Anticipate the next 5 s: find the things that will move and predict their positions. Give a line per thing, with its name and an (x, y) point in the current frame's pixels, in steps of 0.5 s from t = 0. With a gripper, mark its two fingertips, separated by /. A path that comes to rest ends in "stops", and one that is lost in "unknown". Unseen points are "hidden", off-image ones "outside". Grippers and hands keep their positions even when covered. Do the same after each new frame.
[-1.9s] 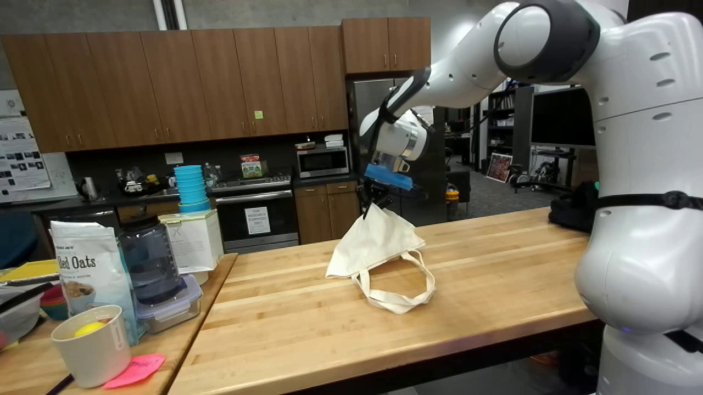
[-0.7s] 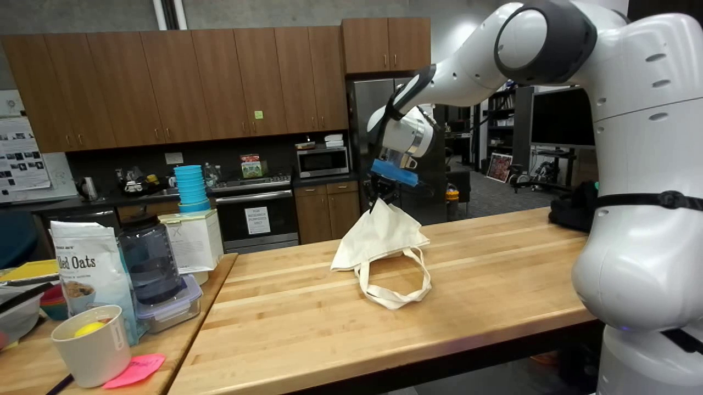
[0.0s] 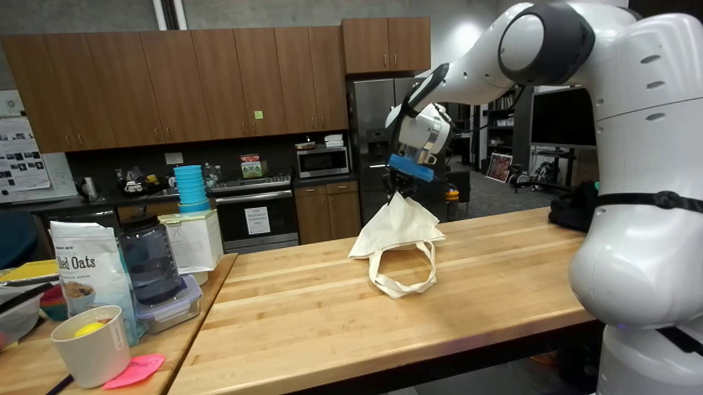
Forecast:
cream canvas tote bag: (398, 237) (412, 226) (419, 224) stops
gripper: (390, 207)/(389, 206) (407, 196)/(406, 196) (422, 192)/(421, 192) stops

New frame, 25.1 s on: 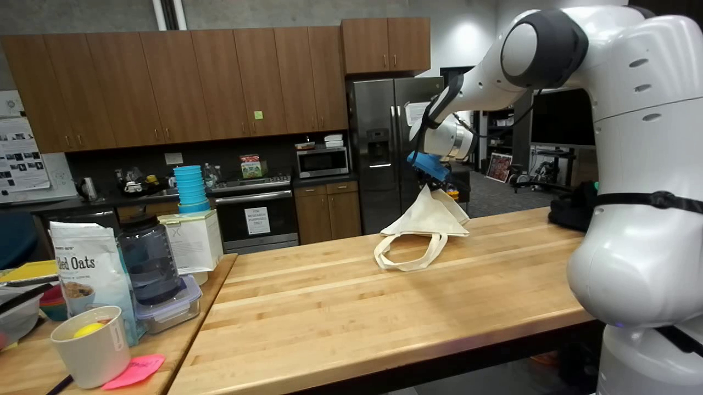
cream canvas tote bag: (424, 223) (424, 224) (418, 226) (407, 231) (395, 236) (387, 239) (384, 239) (403, 232) (423, 226) (443, 222) (459, 221)
gripper: (423, 196)/(422, 195) (423, 197)/(422, 196) (416, 200)/(416, 199) (404, 204)/(403, 203) (391, 208)/(390, 208) (380, 211)/(380, 211) (382, 210)/(381, 210) (406, 204)/(405, 204) (427, 200)/(426, 199) (448, 196)/(447, 195) (471, 196)/(471, 196)

